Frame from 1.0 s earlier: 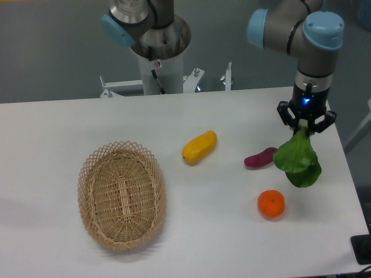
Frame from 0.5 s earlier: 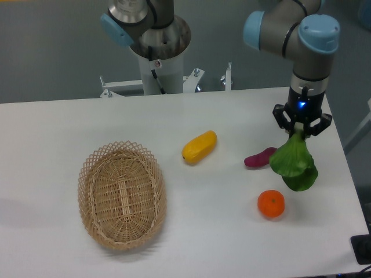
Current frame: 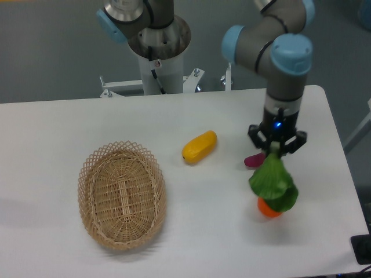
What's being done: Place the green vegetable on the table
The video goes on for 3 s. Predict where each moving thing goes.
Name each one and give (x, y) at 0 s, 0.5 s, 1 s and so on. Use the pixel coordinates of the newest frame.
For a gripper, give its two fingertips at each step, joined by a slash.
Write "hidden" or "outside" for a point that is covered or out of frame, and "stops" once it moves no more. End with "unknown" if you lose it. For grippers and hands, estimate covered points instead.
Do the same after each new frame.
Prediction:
green leafy vegetable (bok choy): (274, 181) (235, 207) (218, 216) (219, 218) stops
gripper: (281, 158)/(268, 156) (241, 184)/(229, 182) (224, 195)/(212, 192) (231, 195)/(210, 189) (263, 184)/(230, 181) (323, 158)/(286, 160) (349, 117)/(313, 111)

